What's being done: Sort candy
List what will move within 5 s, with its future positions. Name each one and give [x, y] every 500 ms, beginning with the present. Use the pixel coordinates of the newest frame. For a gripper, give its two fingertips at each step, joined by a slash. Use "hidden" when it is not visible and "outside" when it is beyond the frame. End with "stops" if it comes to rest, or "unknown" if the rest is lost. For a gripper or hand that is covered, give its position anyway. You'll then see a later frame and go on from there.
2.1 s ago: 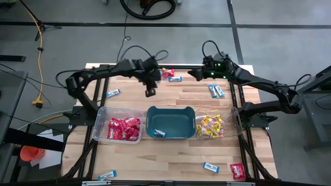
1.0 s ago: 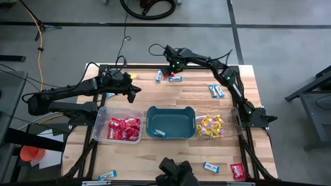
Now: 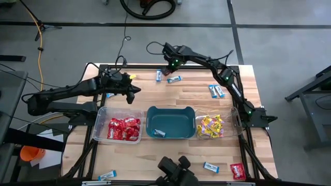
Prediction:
red candy packet: hidden hidden [163, 82] [164, 92] [164, 102] [163, 101] [152, 95] [129, 116] [125, 125] [126, 129] [126, 130]
robot's left gripper: [141, 90]/[141, 90] [142, 86]/[142, 87] [148, 87]/[149, 93] [158, 89]/[160, 97] [163, 98]/[163, 104] [165, 98]/[164, 100] [155, 97]/[155, 97] [127, 117]/[127, 117] [122, 130]/[122, 130] [126, 120]/[127, 125] [128, 89]/[131, 94]
robot's right gripper: [170, 72]/[170, 72] [163, 71]/[163, 71] [169, 83]/[169, 83] [172, 96]/[172, 96] [172, 98]/[172, 98] [170, 98]/[170, 98] [178, 90]/[176, 84] [188, 84]/[188, 77] [190, 84]/[190, 77] [201, 93]/[202, 86] [199, 88]/[201, 80]

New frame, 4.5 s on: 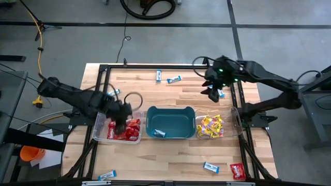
blue and white candy bar: [113, 93] [113, 93] [113, 93] [112, 93] [115, 93] [118, 92] [122, 86] [143, 92] [164, 115] [179, 130] [182, 131]
robot's left gripper: [126, 120]/[127, 125] [128, 89]/[131, 94] [119, 90]/[123, 94] [114, 94]/[118, 97] [119, 88]/[122, 92] [119, 88]/[122, 92] [123, 87]/[124, 88] [145, 79]/[145, 80] [167, 121]/[167, 123] [167, 111]/[166, 118] [164, 86]/[166, 92]
robot's right gripper: [201, 93]/[202, 86] [199, 88]/[201, 80] [195, 91]/[196, 84] [192, 92]/[194, 85] [192, 92]/[193, 85] [192, 92]/[193, 85] [193, 92]/[195, 86] [194, 92]/[195, 85] [195, 93]/[196, 86] [201, 96]/[203, 89] [207, 95]/[212, 92]

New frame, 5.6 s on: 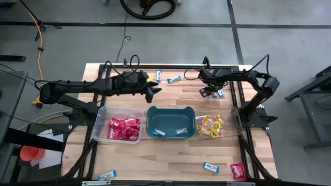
blue and white candy bar: [213, 91] [210, 93] [192, 96] [185, 114] [182, 119] [180, 122] stops
blue and white candy bar: [211, 167] [211, 167] [211, 167] [211, 167] [211, 167] [211, 167] [211, 167] [211, 167] hidden hidden [177, 133]
robot's left gripper: [158, 85]/[161, 89] [157, 77]/[160, 82] [150, 69]/[155, 73] [149, 69]/[154, 73] [149, 79]/[153, 84] [156, 90]/[158, 96] [157, 108]/[159, 114] [161, 119]/[163, 124] stops
robot's right gripper: [209, 93]/[215, 90] [207, 94]/[208, 94] [192, 96]/[192, 96] [184, 114]/[184, 113] [183, 121]/[182, 113] [183, 126]/[183, 118] [200, 158]/[200, 150] [210, 170]/[214, 162] [211, 168]/[215, 161] [204, 159]/[204, 159] [177, 126]/[177, 125]

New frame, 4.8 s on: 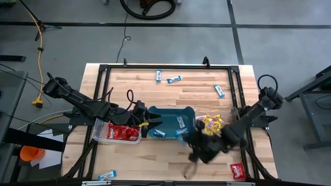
blue and white candy bar: [182, 139] [170, 123] [165, 124] [159, 125] stops
red candy packet: [237, 171] [237, 171] [237, 171] [237, 171] [238, 173] hidden [205, 169] [186, 158] [161, 143] [148, 136] [135, 128]
robot's left gripper: [161, 116]/[163, 122] [161, 121]/[162, 126] [161, 121]/[162, 126] [161, 121]/[162, 126] [161, 121]/[162, 126] [161, 122]/[162, 127] [161, 121]/[162, 127] [162, 122]/[162, 128] [151, 110]/[148, 117] [138, 88]/[138, 94] [139, 90]/[139, 96]
robot's right gripper: [183, 140]/[183, 140] [174, 127]/[177, 121] [199, 170]/[199, 161] [230, 180]/[235, 172] [235, 178]/[238, 170] [237, 176]/[237, 175] [217, 169]/[217, 168] [186, 164]/[186, 164] [156, 139]/[156, 139] [140, 124]/[140, 124] [135, 121]/[135, 121]

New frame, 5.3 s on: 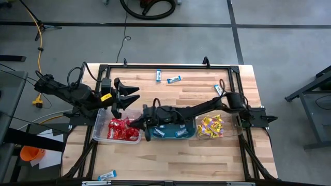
blue and white candy bar: [219, 91] [219, 91] [219, 91] [219, 91] [219, 91] [219, 91] [219, 91] [219, 91] [219, 91] [216, 90] [198, 104]
robot's left gripper: [139, 89]/[139, 95] [139, 89]/[139, 95] [139, 89]/[139, 95] [139, 89]/[139, 96] [141, 94]/[141, 101] [141, 94]/[141, 102] [149, 91]/[152, 95] [156, 91]/[160, 95] [154, 79]/[156, 84] [152, 75]/[155, 79] [150, 71]/[154, 75]
robot's right gripper: [129, 125]/[129, 125] [125, 126]/[125, 126] [126, 130]/[127, 124] [129, 127]/[130, 118] [164, 120]/[164, 111] [196, 120]/[201, 112] [208, 106]/[215, 101] [214, 91]/[223, 90] [215, 95]/[223, 93] [216, 93]/[217, 93] [199, 97]/[199, 97]

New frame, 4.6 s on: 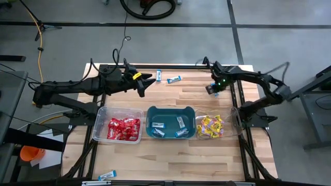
blue and white candy bar: [215, 89] [194, 107] [179, 121] [173, 125] [171, 125] [169, 125] [169, 125] [169, 125] [169, 125] [169, 125] [168, 128]
blue and white candy bar: [107, 176] [107, 176] [107, 176] [107, 176] [107, 176] [107, 176] [105, 176] hidden hidden [171, 124] [176, 123]
robot's left gripper: [152, 75]/[155, 79] [150, 70]/[154, 74] [153, 81]/[154, 87] [149, 104]/[149, 109] [126, 168]/[127, 175] [111, 168]/[113, 175] [108, 170]/[111, 176] [114, 171]/[114, 171] [157, 126]/[157, 126] [168, 116]/[169, 120] [158, 78]/[163, 82]
robot's right gripper: [215, 93]/[216, 92] [195, 105]/[195, 105] [182, 122]/[183, 120] [182, 125]/[183, 116] [188, 121]/[189, 110] [188, 123]/[189, 112] [188, 121]/[189, 111] [187, 120]/[189, 109] [187, 116]/[189, 105] [187, 116]/[189, 104] [189, 95]/[194, 85]

